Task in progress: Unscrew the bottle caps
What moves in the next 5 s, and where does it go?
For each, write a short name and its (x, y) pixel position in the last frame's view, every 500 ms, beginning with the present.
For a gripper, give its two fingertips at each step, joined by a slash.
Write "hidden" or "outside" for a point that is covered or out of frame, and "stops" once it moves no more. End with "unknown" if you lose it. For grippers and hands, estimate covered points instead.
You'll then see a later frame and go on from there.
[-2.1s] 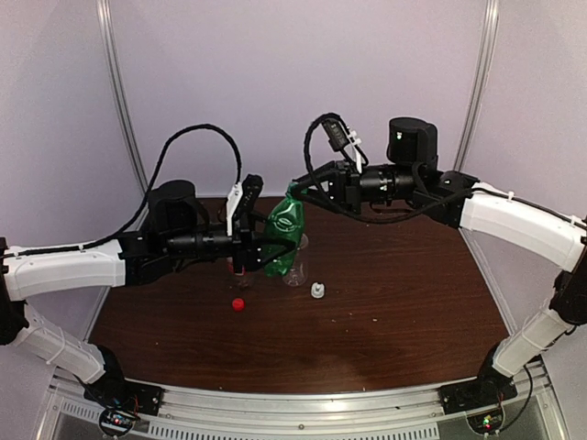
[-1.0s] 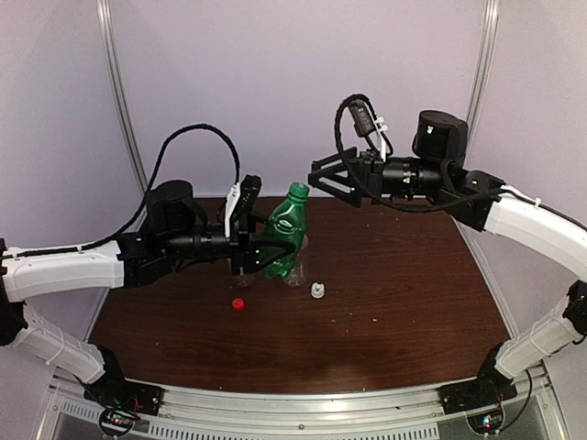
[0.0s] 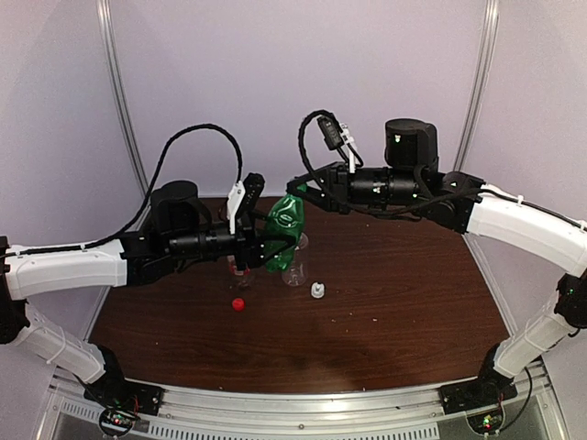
green plastic bottle: (284, 230) (285, 244) (285, 250) (287, 240) (286, 230) (285, 228) (285, 243) (286, 247) (287, 239) (284, 230) (283, 231)
green bottle cap: (298, 187) (299, 198) (300, 203) (302, 195) (298, 184) (297, 184) (299, 196) (300, 201) (300, 194) (296, 184) (297, 185)
robot's left gripper: (287, 226)/(294, 241) (294, 242)/(293, 260) (295, 251)/(291, 268) (295, 236)/(296, 253) (289, 226)/(296, 240) (287, 225)/(295, 239) (295, 241)/(293, 259) (295, 248)/(290, 268) (294, 236)/(295, 253) (289, 226)/(294, 242) (287, 225)/(294, 240)
robot's right gripper: (289, 187)/(295, 184) (296, 205)/(293, 197) (298, 213)/(291, 201) (309, 200)/(306, 182) (292, 181)/(306, 175) (291, 184)/(296, 182) (300, 202)/(296, 193) (305, 213)/(295, 196) (312, 198)/(307, 178) (285, 179)/(301, 172) (287, 182)/(292, 180)

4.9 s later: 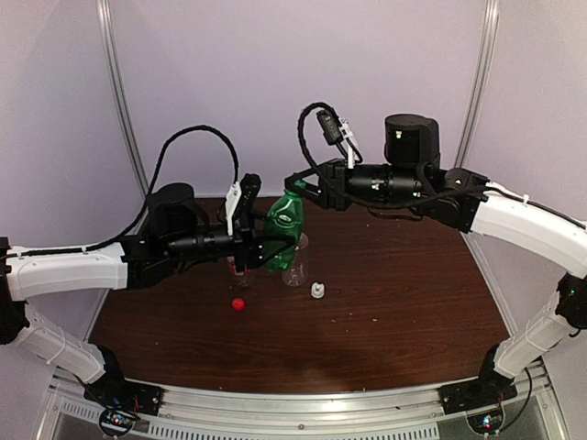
green plastic bottle: (283, 229) (283, 237) (285, 262) (283, 268) (280, 258) (272, 236) (269, 227) (269, 226) (269, 226) (273, 233) (282, 246)
green bottle cap: (296, 184) (298, 191) (304, 218) (317, 203) (330, 185) (354, 244) (362, 280) (362, 290) stops
robot's left gripper: (287, 226)/(294, 241) (291, 235)/(293, 253) (295, 262)/(286, 281) (294, 268)/(283, 287) (288, 256)/(281, 276) (273, 226)/(276, 245) (272, 224)/(276, 242) (272, 224)/(276, 242) (272, 223)/(276, 242) (276, 230)/(280, 247) (286, 244)/(290, 261)
robot's right gripper: (287, 182)/(294, 180) (293, 195)/(293, 188) (307, 225)/(298, 214) (319, 213)/(309, 202) (327, 191)/(325, 182) (351, 252)/(358, 248) (355, 281)/(363, 278) (356, 288)/(365, 286) (355, 289)/(370, 284) (344, 236)/(363, 228) (318, 201)/(327, 185)

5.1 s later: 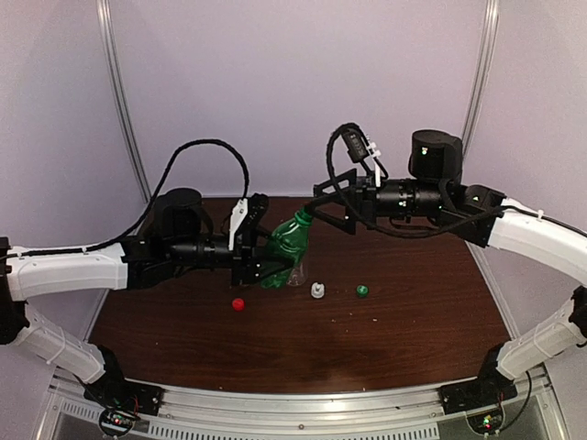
green plastic bottle: (285, 249) (286, 250) (295, 246) (344, 227) (361, 245) (360, 251) stops
robot's left gripper: (289, 246)/(292, 263) (291, 246)/(294, 263) (287, 234)/(295, 267) (278, 222)/(292, 256) (266, 216)/(286, 247) (261, 214)/(283, 245) (259, 216)/(281, 247) (251, 213)/(275, 242) (216, 199)/(247, 221) (174, 196)/(209, 205) (160, 201)/(196, 210)
robot's right gripper: (305, 209)/(314, 193) (294, 224)/(297, 217) (302, 217)/(307, 210) (359, 193)/(368, 189) (356, 224)/(366, 220) (353, 231)/(362, 227) (355, 234)/(364, 230) (351, 233)/(370, 226) (361, 205)/(393, 196) (383, 193)/(415, 187) (401, 190)/(435, 184)

